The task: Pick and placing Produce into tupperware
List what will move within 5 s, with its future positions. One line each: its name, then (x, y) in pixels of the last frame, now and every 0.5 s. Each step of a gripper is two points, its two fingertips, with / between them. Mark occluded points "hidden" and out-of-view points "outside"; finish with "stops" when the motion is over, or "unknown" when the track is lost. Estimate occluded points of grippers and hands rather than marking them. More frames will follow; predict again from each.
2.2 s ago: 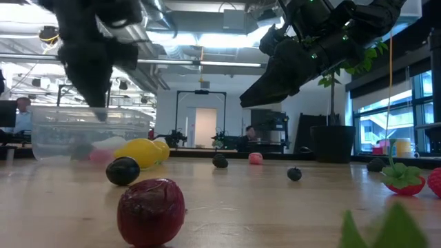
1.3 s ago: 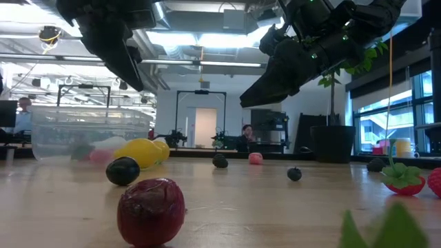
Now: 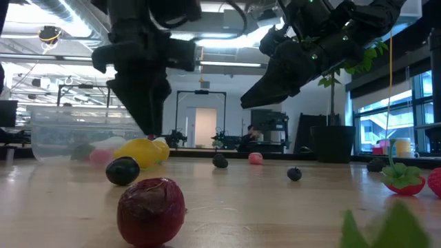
clear plastic tupperware: (88, 134) (77, 134) (74, 134) (71, 134) stops
yellow lemon: (138, 154) (138, 154) (139, 154) (138, 154) (135, 154) (137, 154) (139, 150) (135, 119) (120, 88) (88, 108) (84, 128)
red strawberry with green leaves: (94, 155) (82, 155) (78, 154) (76, 154) stops
pink raspberry: (109, 155) (99, 155) (95, 154) (93, 154) stops
robot's left gripper: (158, 136)/(149, 135) (151, 141)/(144, 142) (146, 149)/(138, 150) (146, 149)/(139, 150) (140, 166)/(129, 171) (137, 168)/(128, 172) (138, 167)/(128, 170) (142, 136)/(133, 134) (116, 97)/(110, 92) (84, 123)/(79, 122) (78, 139)/(73, 139)

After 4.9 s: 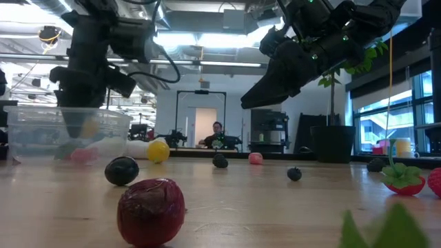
clear plastic tupperware: (68, 134) (68, 134) (68, 134) (68, 134) (68, 134) (68, 134) (68, 134) (68, 134) (67, 134) (50, 134) (49, 134)
yellow lemon: (84, 127) (82, 130) (80, 137) (79, 144) (78, 148) (78, 147) (83, 148) (88, 148) (88, 148) (69, 148) (57, 147)
red strawberry with green leaves: (74, 154) (74, 154) (61, 153) (48, 152) (41, 152) (41, 152) (41, 152) (41, 152) (41, 152) (10, 151) (9, 151)
pink raspberry: (90, 154) (90, 154) (91, 154) (92, 154) (93, 154) (93, 154) (93, 154) (93, 154) (93, 154) (62, 153) (63, 153)
robot's left gripper: (79, 138)/(74, 138) (78, 140)/(73, 140) (78, 140)/(73, 140) (84, 125)/(79, 123) (160, 97)/(161, 95) (177, 111)/(164, 113) (176, 121)/(164, 130) (175, 129)/(152, 133) (174, 141)/(151, 146) (168, 150)/(146, 154) (168, 154)/(146, 159)

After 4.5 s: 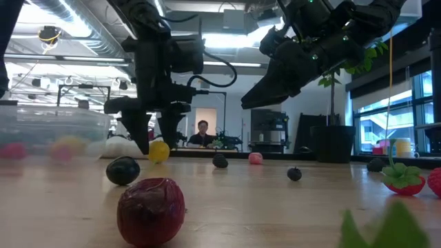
yellow lemon: (69, 148) (57, 147) (45, 147) (40, 147) (39, 147) stops
yellow lemon: (158, 152) (158, 152) (158, 152) (155, 150) (161, 142) (147, 103) (123, 63) (86, 93) (76, 111) (72, 120) (68, 130)
robot's left gripper: (168, 150)/(146, 154) (168, 154)/(146, 159) (165, 161)/(146, 166) (162, 162)/(148, 165) (167, 150)/(155, 152) (152, 114)/(142, 112) (125, 76)/(120, 70) (89, 105)/(84, 102) (78, 126)/(73, 125) (71, 139)/(66, 139) (67, 142)/(63, 142)

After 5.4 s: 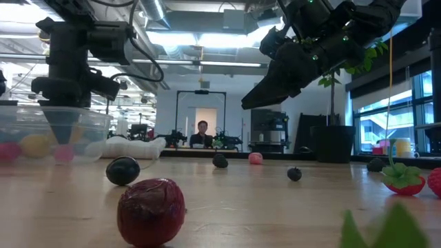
yellow lemon: (66, 134) (66, 134) (68, 137) (68, 142) (68, 147) (68, 147) (68, 147) (68, 147) (68, 147) (68, 147) hidden
robot's left gripper: (69, 144)/(64, 145) (69, 144)/(64, 145) (69, 144)/(64, 145) (71, 143)/(65, 143) (91, 110)/(88, 105) (147, 68)/(135, 53) (163, 68)/(138, 54) (157, 120)/(121, 116) (153, 147)/(116, 151) (148, 177)/(109, 189) (140, 180)/(113, 188)

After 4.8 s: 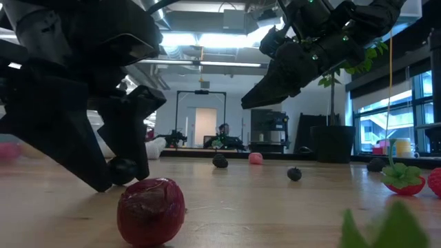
yellow lemon: (34, 146) (34, 146) (34, 146) (34, 146) (33, 146) (30, 145) stops
yellow lemon: hidden hidden (68, 147) (68, 147) (68, 147) (70, 146) (72, 146) (72, 147) (75, 148) (81, 148) (83, 148)
black grape: (121, 171) (124, 161) (118, 130) (91, 91) (67, 98) (58, 122) (49, 146) (43, 152) (33, 153) (23, 153) (23, 153)
robot's left gripper: (144, 179)/(111, 189) (137, 181)/(118, 187) (133, 134)/(122, 134) (91, 95)/(88, 95) (77, 98)/(75, 99) (53, 134)/(51, 137) (55, 138)/(52, 142) (55, 138)/(52, 141) (67, 130)/(65, 132) (117, 101)/(115, 101) (172, 80)/(167, 76)

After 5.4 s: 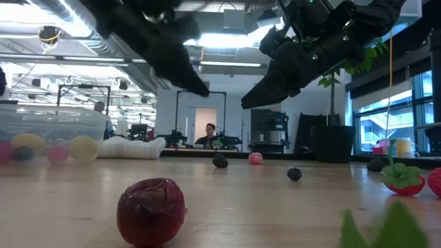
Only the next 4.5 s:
blackberry: (220, 161) (220, 161) (220, 161) (220, 161) (220, 161) (220, 161) (213, 151) (152, 124) (79, 141) (42, 163)
robot's left gripper: (209, 97)/(208, 95) (227, 137)/(225, 141) (225, 159)/(224, 164) (225, 160)/(224, 164) (225, 160)/(225, 163) (225, 160)/(225, 163) (223, 150)/(222, 151) (160, 110)/(158, 109) (100, 89)/(100, 89) (93, 86)/(92, 85)
robot's right gripper: (241, 103)/(241, 107) (242, 103)/(241, 107) (241, 103)/(241, 107) (252, 90)/(252, 95) (299, 83)/(295, 90) (311, 89)/(306, 96) stops

